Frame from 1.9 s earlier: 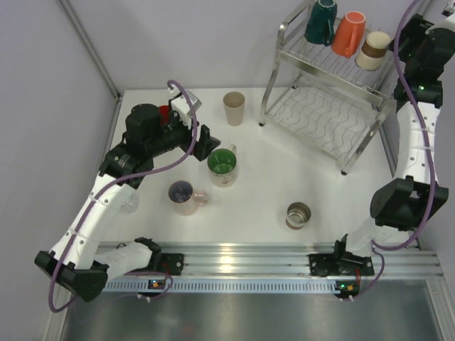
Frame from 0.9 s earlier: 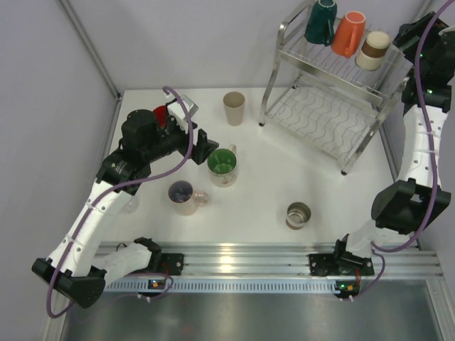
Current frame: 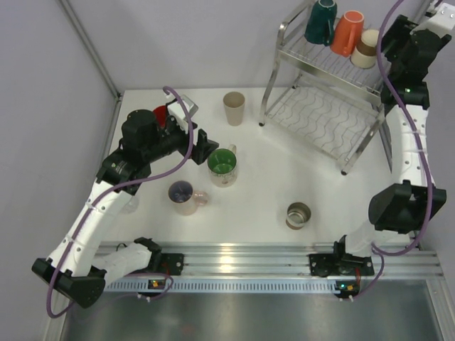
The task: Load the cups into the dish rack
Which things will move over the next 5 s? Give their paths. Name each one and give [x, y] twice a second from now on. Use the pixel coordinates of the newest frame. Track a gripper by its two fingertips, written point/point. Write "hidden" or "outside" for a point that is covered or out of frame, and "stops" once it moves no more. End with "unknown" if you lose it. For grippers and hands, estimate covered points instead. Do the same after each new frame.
robot's right gripper: [388, 33]/[414, 44] [382, 41]/[410, 50] [350, 53]/[381, 58] [275, 103]/[298, 98] [267, 120]/[288, 117] [274, 113]/[294, 112] [281, 108]/[301, 109] stops

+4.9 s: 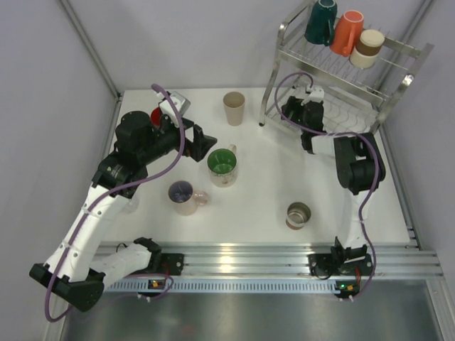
small pale green cup: [292, 117] [292, 117] [292, 117] [292, 116] [289, 110] stops
robot's left gripper: [194, 123]/[216, 139] [196, 123]/[217, 138] [196, 123]/[218, 138] [197, 123]/[218, 138] [199, 123]/[220, 137] [197, 120]/[219, 133] [201, 122]/[222, 133] [195, 129]/[216, 141] [199, 135]/[219, 144] stops
robot's right gripper: [284, 108]/[302, 110] [285, 105]/[306, 106] [289, 111]/[308, 111] [291, 113]/[303, 113] [289, 110]/[297, 110] [286, 110]/[295, 110] [293, 117]/[301, 117] [288, 157]/[296, 157] [289, 206]/[298, 205] [285, 218]/[295, 216] [277, 210]/[284, 209]

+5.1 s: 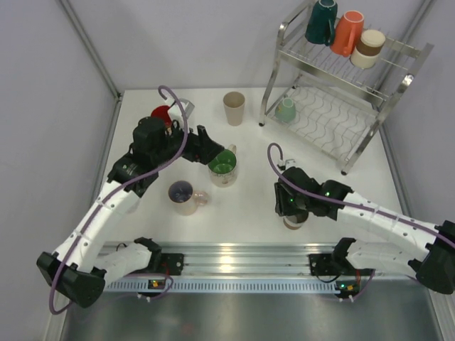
cream cup with brown band: [296, 215] [296, 215] [296, 215] [296, 215] [295, 203] [268, 147] [255, 134] [250, 138] [249, 140] [249, 138] [249, 136]
robot's left gripper: [207, 141]/[224, 148] [247, 172]/[262, 180] [278, 191]/[292, 200] [285, 202]/[297, 209] [289, 200]/[289, 200] [245, 126]/[245, 126] [242, 127]/[242, 127] [238, 128]/[238, 128] [237, 129]/[237, 129] [239, 128]/[239, 128] [242, 126]/[238, 129]
robot's right gripper: [276, 209]/[283, 208] [301, 173]/[310, 173] [343, 148]/[351, 151] [353, 152]/[362, 155] [327, 152]/[338, 153] [272, 171]/[285, 157] [265, 168]/[272, 150] [252, 158]/[258, 137] [255, 152]/[258, 129] [255, 145]/[259, 128] [253, 142]/[258, 127]

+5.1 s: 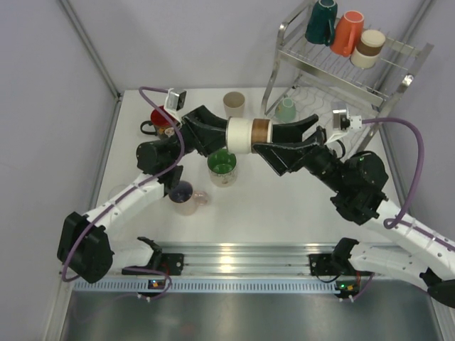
cream cup with brown band: [249, 136] [282, 112] hidden hidden [392, 57] stops
robot's left gripper: [244, 125]/[238, 132] [234, 122]/[241, 127] [217, 132]/[234, 140] [211, 139]/[228, 149] [212, 140]/[229, 150] [213, 141]/[231, 150] [214, 141]/[231, 150] [215, 142]/[232, 151] [204, 133]/[225, 140] [191, 136]/[213, 140] [195, 146]/[216, 149]
robot's right gripper: [255, 141]/[259, 126] [284, 115]/[297, 109] [392, 21]/[423, 32] [401, 35]/[426, 46] [391, 47]/[413, 57] [386, 50]/[407, 59] [385, 50]/[408, 58] [385, 48]/[410, 58] [390, 36]/[417, 47] [279, 108]/[298, 106] [259, 163]/[271, 159]

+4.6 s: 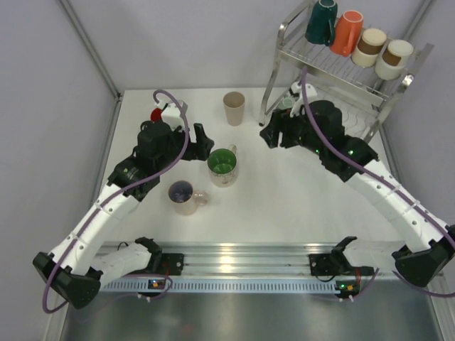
beige tumbler: [234, 108] [234, 108] [234, 108] [234, 108] [234, 108] [234, 108] [234, 108] [237, 111] [237, 114] [218, 120] [199, 125]
robot's left gripper: [190, 139]/[213, 142] [197, 149]/[217, 152] [209, 153]/[226, 157] [226, 163]/[238, 170] [221, 130]/[237, 135] [217, 109]/[232, 108] [217, 108]/[233, 106] [221, 111]/[233, 109] [227, 115]/[227, 115] [204, 98]/[204, 97] [182, 123]/[182, 123]
robot's right gripper: [261, 132]/[278, 128] [259, 170]/[272, 165] [265, 168]/[277, 164] [275, 163]/[288, 159] [278, 163]/[291, 160] [279, 163]/[293, 160] [279, 163]/[292, 160] [278, 164]/[292, 161] [276, 165]/[291, 162] [285, 131]/[285, 131] [286, 118]/[286, 118]

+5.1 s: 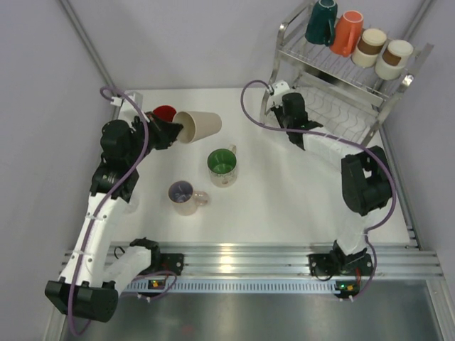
dark teal mug: [321, 22] [321, 22] [321, 22] [320, 22] [319, 22] [319, 22] [319, 22] [320, 22] [326, 22] [333, 22] [333, 22]
orange mug: [347, 33] [347, 33] [347, 33] [345, 33] [343, 34] [343, 34] [343, 34] [344, 34] [351, 34] [358, 34] [358, 34]
cream cup with brown band: [368, 48] [368, 48] [368, 48] [367, 49] [365, 50] [365, 50] [365, 50] [365, 50] [371, 50] [379, 51] [379, 51]
cream cup with brown band: [394, 60] [394, 60] [394, 60] [392, 61] [389, 63] [389, 63] [389, 63] [389, 63] [395, 63] [402, 65] [402, 65]
small pale green cup: hidden hidden [288, 104] [289, 100] [291, 97] [291, 97] [292, 97] [293, 96] [298, 96] [304, 96] [304, 96]
robot's left gripper: [181, 125]/[181, 125] [181, 133]/[182, 133] [182, 134]/[182, 134] [182, 135]/[182, 135] [181, 134]/[181, 134] [180, 132]/[181, 132] stops
robot's right gripper: [284, 114]/[284, 114] [282, 112]/[282, 112] [284, 112]/[284, 112] [288, 105]/[288, 105] [286, 101]/[286, 101] [284, 106]/[284, 106] [286, 102]/[286, 102] [287, 98]/[287, 98] [292, 100]/[292, 100] [300, 108]/[300, 108] [300, 113]/[300, 113]

